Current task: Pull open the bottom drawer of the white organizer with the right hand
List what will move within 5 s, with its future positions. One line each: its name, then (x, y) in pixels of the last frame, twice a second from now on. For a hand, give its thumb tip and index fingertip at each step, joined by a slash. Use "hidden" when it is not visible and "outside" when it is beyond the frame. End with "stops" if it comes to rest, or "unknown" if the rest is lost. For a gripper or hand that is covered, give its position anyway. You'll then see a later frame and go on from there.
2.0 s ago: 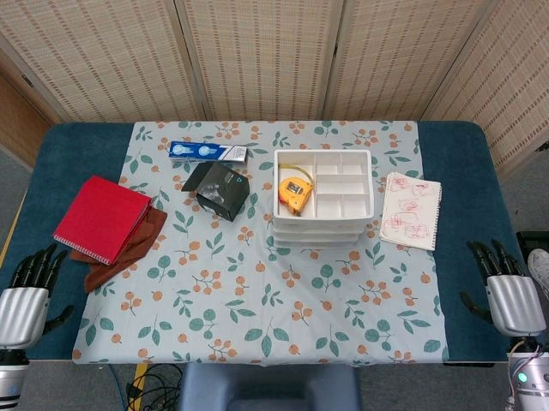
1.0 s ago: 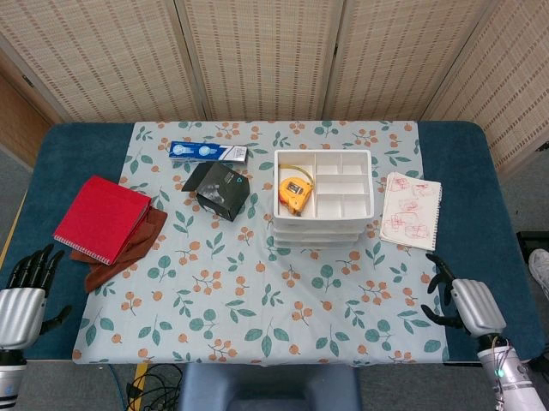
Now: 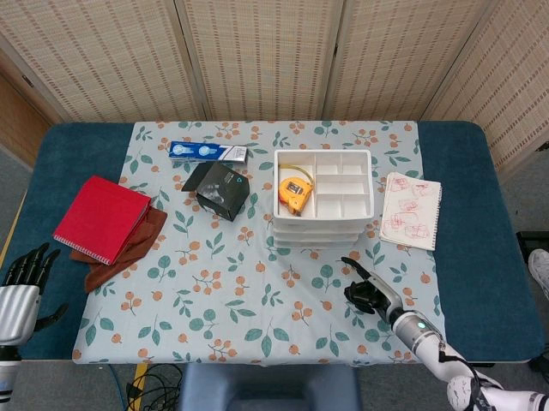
clear plastic drawer: (314, 226) (314, 226) (314, 226) (314, 226) (313, 227) (312, 229) (310, 234) (309, 239) stops
right robot hand: (347, 290)/(341, 259) (325, 275)/(323, 249) (312, 271)/(310, 246) (306, 269)/(303, 246) (304, 269)/(300, 247) (304, 271)/(298, 249) (303, 278)/(298, 255) (304, 286)/(298, 260) (306, 289)/(298, 259) (323, 280)/(317, 250) (324, 285)/(313, 261)

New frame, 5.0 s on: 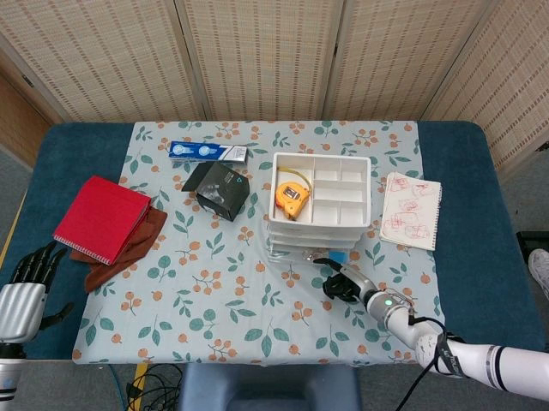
clear plastic drawer: (309, 242) (308, 261) (307, 272) stops
left robot hand: (73, 303)/(67, 248) (75, 303)/(69, 248) (75, 302)/(69, 248) (74, 303)/(67, 248) (75, 304)/(69, 249) (74, 306)/(67, 251) (70, 307)/(62, 251) (67, 307)/(58, 252) stops
right robot hand: (324, 285)/(313, 261) (325, 305)/(311, 281) (327, 315)/(312, 289) (330, 307)/(319, 273) (331, 291)/(317, 260) (315, 280)/(303, 258) (299, 273)/(288, 258) (292, 270)/(285, 259) (293, 270)/(285, 261) (296, 273)/(287, 266) (291, 270)/(283, 261)

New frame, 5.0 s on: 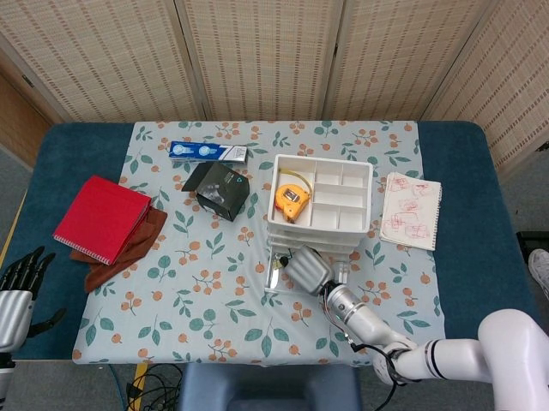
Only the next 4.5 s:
left robot hand: (64, 309)/(55, 253) (66, 309)/(58, 253) (68, 309)/(60, 253) (68, 309)/(60, 254) (66, 310)/(58, 254) (68, 309)/(60, 253) (78, 308)/(71, 251) (82, 309)/(75, 252) stops
right robot hand: (291, 270)/(282, 260) (298, 275)/(290, 268) (292, 273)/(283, 264) (288, 273)/(280, 265) (289, 273)/(281, 266) (296, 271)/(287, 262) (332, 272)/(323, 261) (358, 276)/(351, 264) (366, 279)/(357, 260) (383, 277)/(366, 245)

